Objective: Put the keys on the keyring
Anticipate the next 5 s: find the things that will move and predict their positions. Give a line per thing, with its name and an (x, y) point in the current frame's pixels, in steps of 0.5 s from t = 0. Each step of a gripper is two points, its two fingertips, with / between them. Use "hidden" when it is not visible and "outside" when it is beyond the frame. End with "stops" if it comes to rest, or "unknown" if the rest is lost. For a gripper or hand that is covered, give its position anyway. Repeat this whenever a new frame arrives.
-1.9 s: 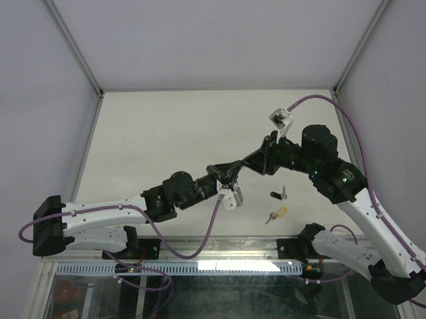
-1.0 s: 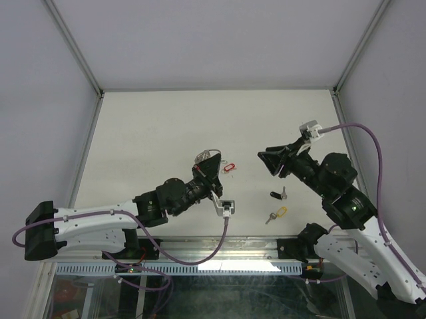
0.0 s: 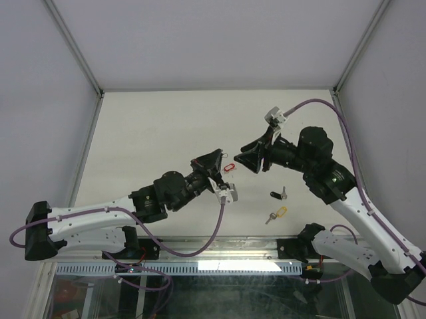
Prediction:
keyring with coloured tagged keys: (217, 161) (226, 166) (228, 167) (228, 167) (228, 167) (230, 169) (229, 170) (219, 157) (213, 169) hidden (204, 174)
robot's left gripper: (222, 152)/(222, 153) (229, 157)/(229, 158) (231, 156)/(232, 157) (231, 156)/(232, 157) (231, 156)/(232, 157) (230, 153)/(232, 158) (232, 156)/(232, 157) (224, 152)/(224, 153) (212, 146)/(213, 147) (208, 149)/(209, 150) (205, 152)/(206, 153)
robot's right gripper: (235, 157)/(240, 149) (238, 150)/(244, 144) (235, 158)/(239, 155) (232, 157)/(235, 154) (232, 156)/(233, 156) (233, 154)/(233, 154) (233, 154)/(233, 154) (250, 147)/(259, 144) (263, 173)/(274, 174) (276, 188)/(286, 191) (280, 194)/(286, 196)

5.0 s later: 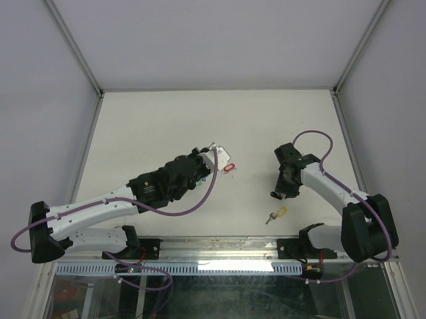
keyring with coloured tagged keys: (204, 174) (208, 177) (206, 176) (211, 176) (217, 176) (222, 180) (224, 188) (220, 189) (219, 191) (218, 193) (218, 196)
key with black tag: (279, 194) (279, 194) (278, 191) (270, 180) (260, 168) (252, 162) (247, 167) (234, 178) (228, 178) (226, 183) (224, 187)
robot's left gripper: (205, 152)/(206, 153) (205, 152)/(206, 153) (205, 152)/(206, 153) (216, 160)/(217, 161) (221, 163)/(222, 164) (221, 172)/(221, 173) (224, 176)/(224, 178) (223, 180)/(223, 181) (222, 181)/(222, 182) (222, 184)/(221, 184) (222, 185)/(221, 186)
robot's right gripper: (280, 194)/(286, 196) (281, 196)/(285, 197) (283, 194)/(283, 194) (271, 162)/(271, 162) (260, 149)/(260, 149) (255, 152)/(255, 152) (247, 160)/(247, 160) (233, 172)/(233, 172) (228, 176)/(228, 176) (224, 180)/(224, 180) (225, 181)/(225, 181)

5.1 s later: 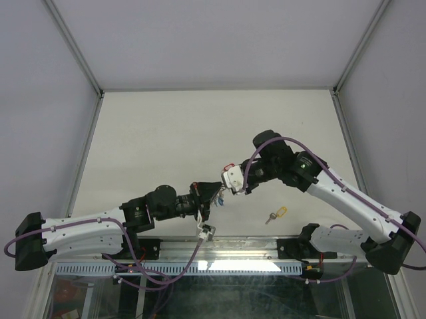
keyring with coloured tagged keys: (218, 196) (218, 197) (217, 199) (216, 200) (216, 201) (216, 200) (216, 201) (216, 202) (216, 203) (216, 205) (216, 207)
robot's left gripper: (222, 185)/(222, 186) (222, 186)/(222, 187) (221, 187)/(221, 188) (220, 189)/(220, 189) (221, 189)/(221, 190) (221, 189)/(221, 190) (221, 189)/(221, 190) (221, 191)/(220, 191) (221, 192)/(220, 193) (221, 194)/(221, 195) (222, 197)/(221, 198)
robot's right gripper: (225, 183)/(225, 183) (224, 185)/(224, 185) (222, 188)/(222, 188) (222, 188)/(222, 188) (223, 189)/(223, 189) (225, 186)/(225, 186) (223, 188)/(223, 188) (222, 190)/(222, 190) (219, 195)/(219, 195) (221, 194)/(221, 194) (223, 194)/(223, 194)

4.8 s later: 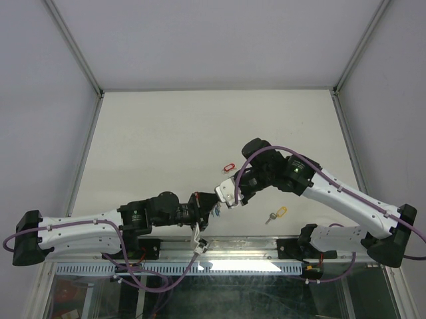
robot's left gripper: (221, 197)/(221, 198) (222, 197)/(221, 198) (222, 197)/(221, 198) (221, 198)/(221, 198) (221, 198)/(221, 199) (220, 199)/(220, 199) (221, 199)/(221, 200) (218, 195)/(218, 196) (212, 193)/(212, 193) stops
robot's right gripper: (223, 194)/(223, 194) (223, 194)/(223, 194) (223, 196)/(223, 196) (223, 198)/(223, 198) (222, 199)/(222, 199) (222, 200)/(222, 200) (222, 199)/(222, 199) (233, 193)/(233, 193) (241, 193)/(241, 193) (244, 185)/(244, 185) (243, 183)/(245, 183)

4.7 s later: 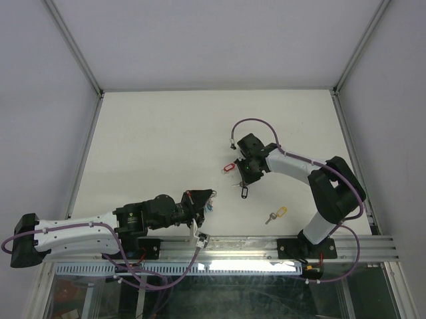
key with black tag: (242, 190) (242, 190) (242, 190) (241, 186) (235, 168) (237, 178) (231, 189) (224, 195) hidden hidden hidden
robot's left gripper: (212, 192)/(212, 193) (212, 192)/(212, 193) (212, 192)/(212, 193) (212, 193)/(212, 193) (214, 193)/(214, 194) (220, 192)/(220, 193) stops
robot's right gripper: (244, 184)/(245, 184) (243, 184)/(245, 183) (245, 185)/(246, 184) (244, 181)/(244, 181) (238, 157)/(238, 157) (236, 178)/(236, 178) (229, 187)/(229, 187) (227, 189)/(227, 189) (224, 194)/(224, 194) stops

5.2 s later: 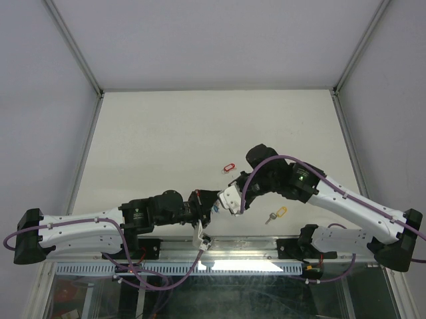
keyring with coloured tagged keys: (215, 204) (214, 205) (214, 205) (215, 205) (216, 201) (214, 191) (211, 184) (211, 183) (211, 182) (216, 183) (222, 185)
key with black tag: hidden hidden hidden hidden hidden (232, 205) (230, 201) (231, 192) (241, 201) (248, 205) (248, 205)
robot's left gripper: (221, 194)/(220, 195) (220, 195)/(220, 195) (220, 195)/(219, 196) (220, 195)/(219, 195) (220, 191)/(220, 192) (216, 181)/(216, 182) (212, 173)/(211, 173) (211, 172)/(211, 172) (209, 171)/(209, 172) (215, 172)/(216, 173) (225, 169)/(225, 170)
robot's right gripper: (222, 195)/(222, 195) (222, 196)/(222, 196) (223, 200)/(223, 200) (224, 204)/(224, 204) (227, 208)/(227, 208) (232, 204)/(232, 204) (228, 198)/(228, 198) (229, 186)/(229, 186) (235, 201)/(237, 200) (234, 167)/(242, 162) (228, 153)/(235, 149)

